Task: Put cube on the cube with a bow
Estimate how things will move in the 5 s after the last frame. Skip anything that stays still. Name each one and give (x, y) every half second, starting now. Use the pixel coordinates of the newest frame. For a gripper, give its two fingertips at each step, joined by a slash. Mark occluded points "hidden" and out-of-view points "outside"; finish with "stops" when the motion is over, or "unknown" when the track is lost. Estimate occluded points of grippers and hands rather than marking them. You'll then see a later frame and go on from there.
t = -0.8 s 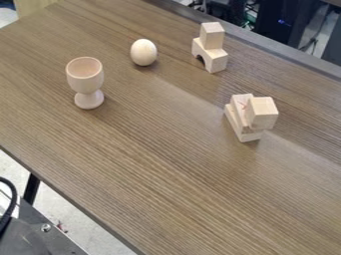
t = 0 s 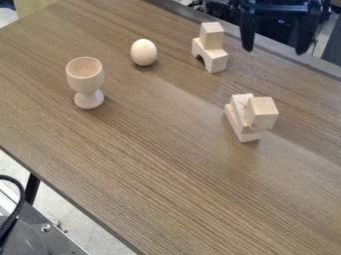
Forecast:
plain wooden cube: (262, 113) (262, 113) (262, 113) (262, 113) (262, 113) (262, 113) (263, 113) (268, 103) (266, 64) (258, 57) (250, 50)
black robot gripper: (248, 51)/(299, 54) (253, 77)/(303, 81) (254, 95)/(302, 93) (255, 99)/(303, 97) (253, 105)/(301, 103) (246, 115)/(292, 114) (242, 125)/(280, 125) (250, 116)/(283, 115) (251, 78)/(281, 74) (244, 71)/(272, 66) (237, 63)/(264, 59)

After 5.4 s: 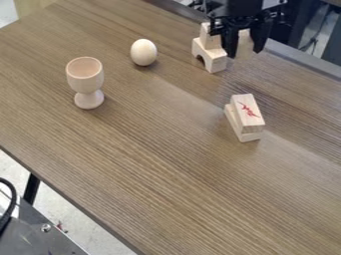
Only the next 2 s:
plain wooden cube: (243, 44) (237, 41) (231, 40) (226, 41) (223, 42)
black robot gripper: (231, 58)/(257, 53) (225, 54)/(250, 49) (220, 54)/(244, 49) (216, 54)/(238, 50) (213, 54)/(235, 50)

